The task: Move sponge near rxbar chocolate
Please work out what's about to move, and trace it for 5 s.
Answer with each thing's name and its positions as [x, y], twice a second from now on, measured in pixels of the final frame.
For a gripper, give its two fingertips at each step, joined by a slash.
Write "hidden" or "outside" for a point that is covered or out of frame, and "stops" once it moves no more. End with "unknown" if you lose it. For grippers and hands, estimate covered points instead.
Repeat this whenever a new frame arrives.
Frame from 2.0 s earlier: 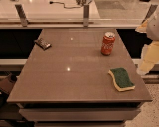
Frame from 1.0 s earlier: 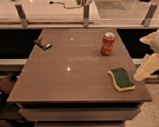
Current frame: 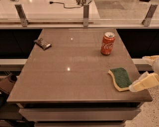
green and yellow sponge: [121, 79] [121, 79] [121, 79] [121, 79] [121, 79] [120, 79] [119, 78] [119, 76] [117, 71] [114, 63] [106, 49]
robot gripper with yellow fingers: [131, 89]/[143, 58] [126, 92]/[140, 62] [122, 93]/[137, 64] [116, 94]/[131, 66] [112, 91]/[126, 68] [110, 88]/[123, 69] [110, 85]/[122, 69] [110, 83]/[121, 67] [108, 78]/[120, 62] [106, 71]/[117, 53] [98, 59]/[109, 40]

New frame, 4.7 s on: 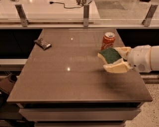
green and yellow sponge: [112, 58] [103, 45] [92, 33] [84, 24] [81, 20] [78, 16] [74, 12] [70, 10] [67, 12] [63, 18] [61, 24]
robot gripper with yellow fingers: [104, 66]/[115, 49] [95, 55]/[106, 36] [84, 42]/[97, 25] [76, 32]/[88, 18] [73, 28]/[85, 15] [70, 24]/[82, 12] [68, 20]/[78, 8] [65, 17]/[75, 5] [62, 19]/[71, 8] [58, 25]/[66, 15] [56, 29]/[64, 20]

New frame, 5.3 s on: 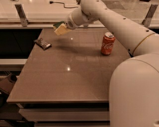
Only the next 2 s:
green and yellow sponge: [60, 27] [59, 28] [56, 33] [55, 34] [54, 35]
robot gripper with yellow fingers: [55, 32]/[64, 23] [54, 33]/[62, 24] [52, 38]/[58, 30] [51, 39]/[58, 31] [50, 39]/[57, 31]

